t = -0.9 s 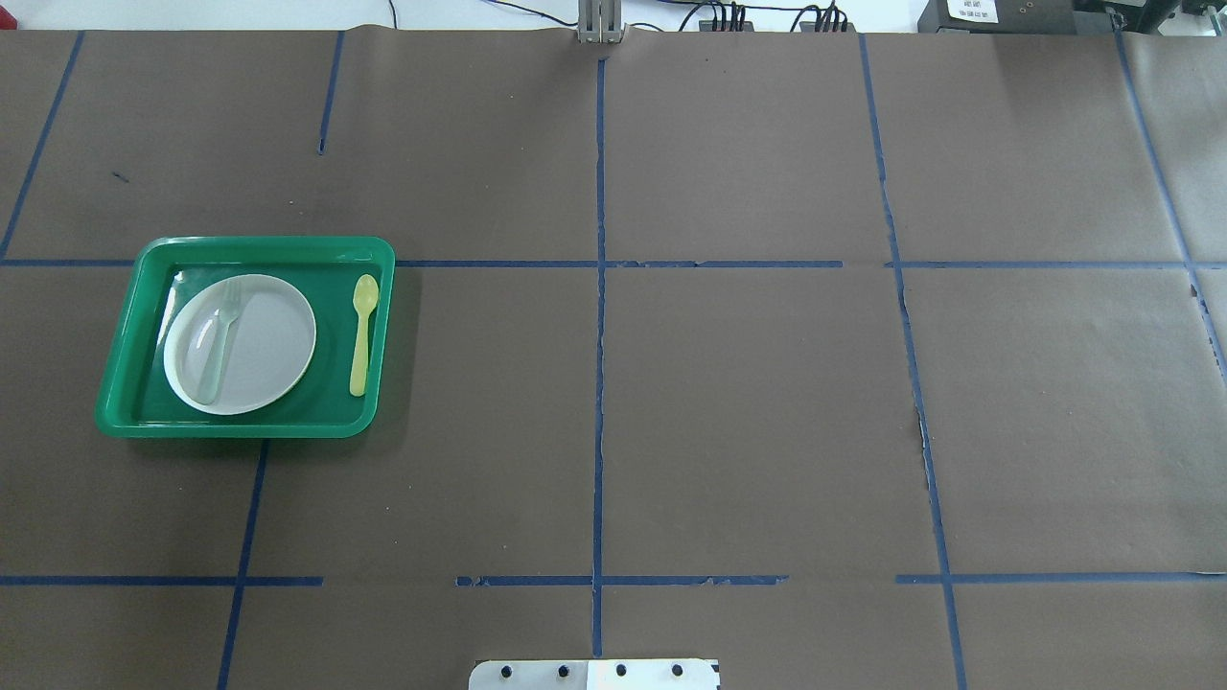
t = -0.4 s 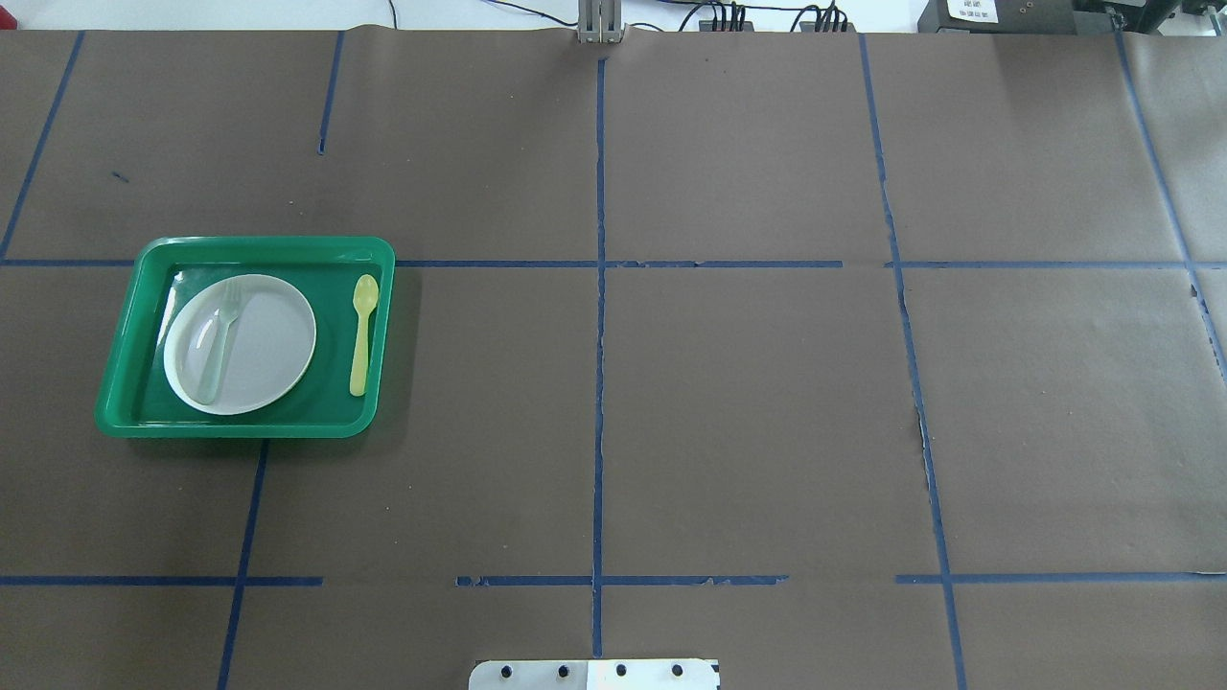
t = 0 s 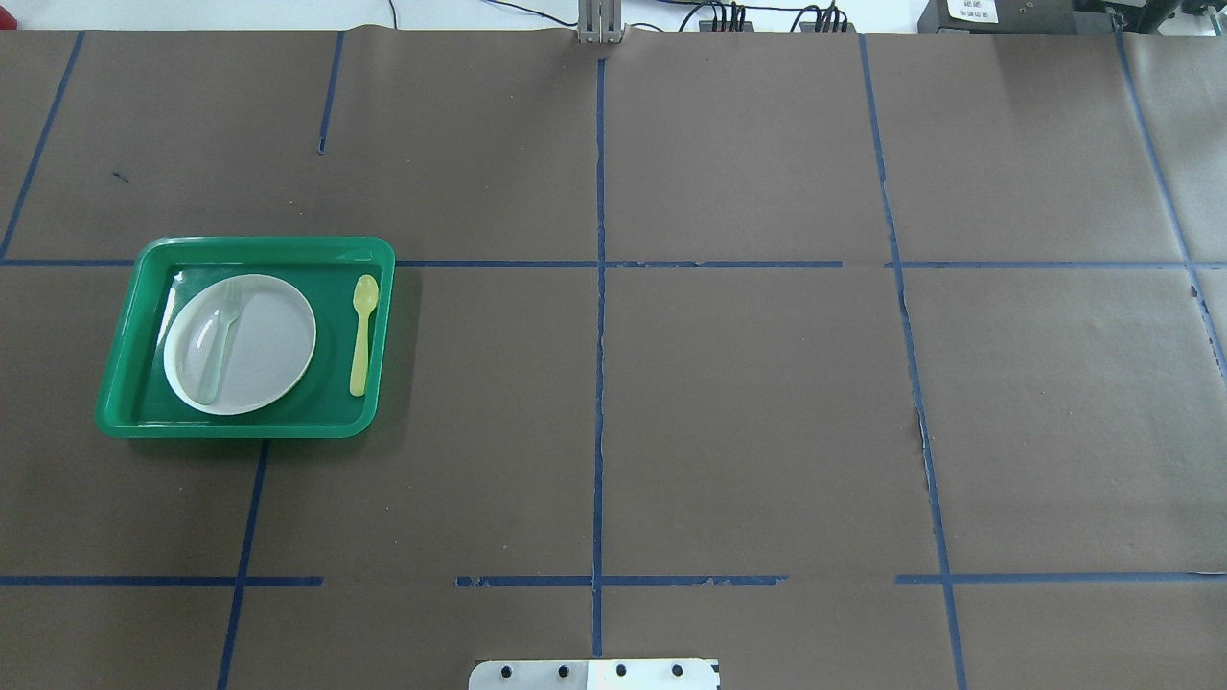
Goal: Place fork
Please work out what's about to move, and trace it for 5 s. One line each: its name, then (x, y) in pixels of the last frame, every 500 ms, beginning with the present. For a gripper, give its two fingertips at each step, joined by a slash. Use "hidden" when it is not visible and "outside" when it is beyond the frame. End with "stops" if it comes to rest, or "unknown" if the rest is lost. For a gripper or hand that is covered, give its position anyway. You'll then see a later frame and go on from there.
pale green plastic fork: (220, 343) (220, 343) (220, 343) (220, 343) (220, 343) (220, 343) (220, 346) (219, 349) (225, 350) (227, 342) (198, 311)
robot's left gripper: outside outside (9, 270)/(82, 285) (132, 306)/(203, 312) (173, 328)/(242, 334) (179, 342)/(241, 347) (193, 354)/(241, 358) (203, 361)/(239, 364) (221, 370)/(235, 371) (224, 361)/(237, 361) (192, 323)/(206, 322)

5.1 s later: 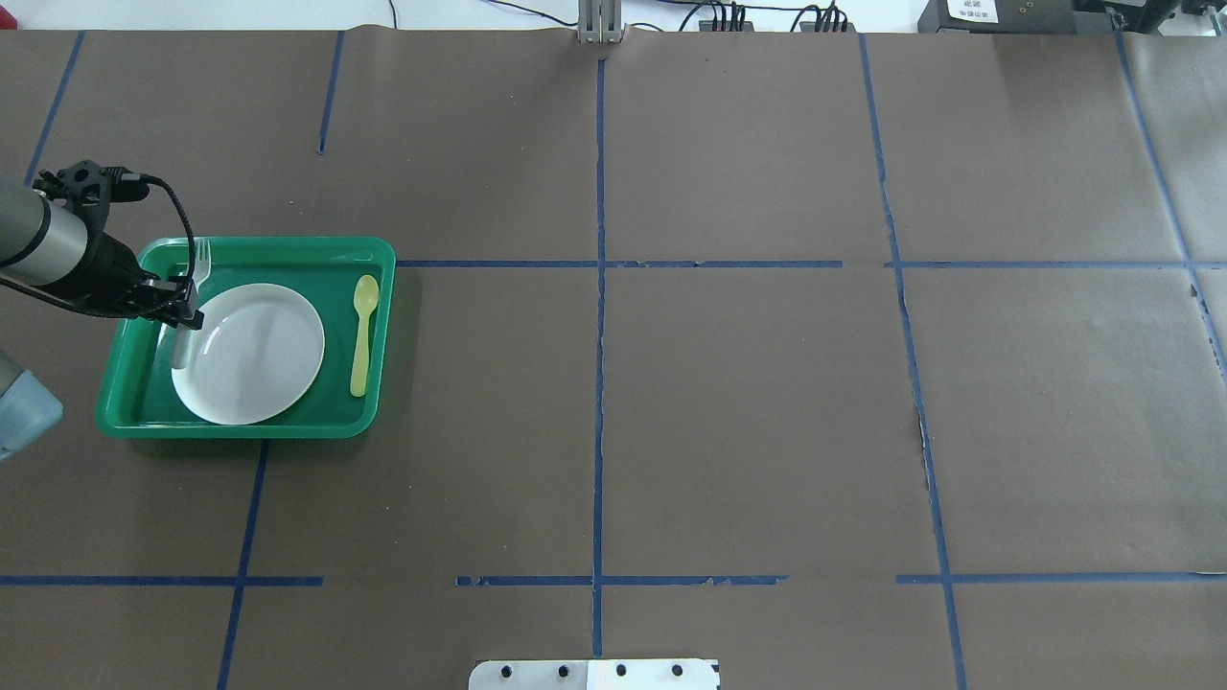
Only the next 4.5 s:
pale green plastic fork: (190, 303) (168, 323) (168, 333) (167, 344) stops
robot's left gripper: (184, 323)/(198, 323) (146, 346)/(160, 346) (137, 351)/(155, 352) (103, 340)/(166, 341) (31, 308)/(103, 309) outside outside outside outside outside

